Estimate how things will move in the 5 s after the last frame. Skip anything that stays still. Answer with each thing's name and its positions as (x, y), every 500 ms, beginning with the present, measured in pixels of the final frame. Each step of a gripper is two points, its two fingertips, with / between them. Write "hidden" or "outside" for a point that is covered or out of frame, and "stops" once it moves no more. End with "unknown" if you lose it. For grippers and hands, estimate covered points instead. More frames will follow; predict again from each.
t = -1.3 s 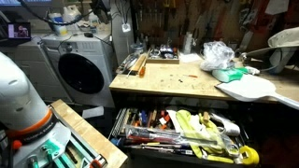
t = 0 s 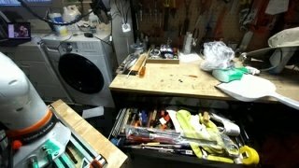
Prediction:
gripper: (111, 20)/(104, 22) (118, 20)/(111, 21) (136, 28)/(132, 27) (147, 44)/(147, 39) (148, 45)/(148, 41) (151, 53)/(152, 49) (154, 63)/(154, 58) (157, 64)/(157, 58) (158, 64)/(159, 59) (160, 66)/(160, 61) (162, 68)/(162, 64)

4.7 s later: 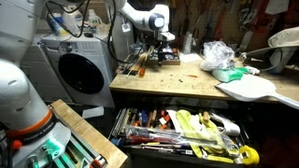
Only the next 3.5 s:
cardboard tray of small parts: (164, 56) (166, 59) (166, 64) (167, 68) (168, 71) stops
gripper: (160, 66)/(160, 62) (163, 70)/(163, 65) (162, 76)/(163, 71) (161, 84)/(164, 79) (162, 86)/(166, 81) (164, 84)/(167, 78) (163, 61)/(161, 55) (159, 45)/(151, 41)

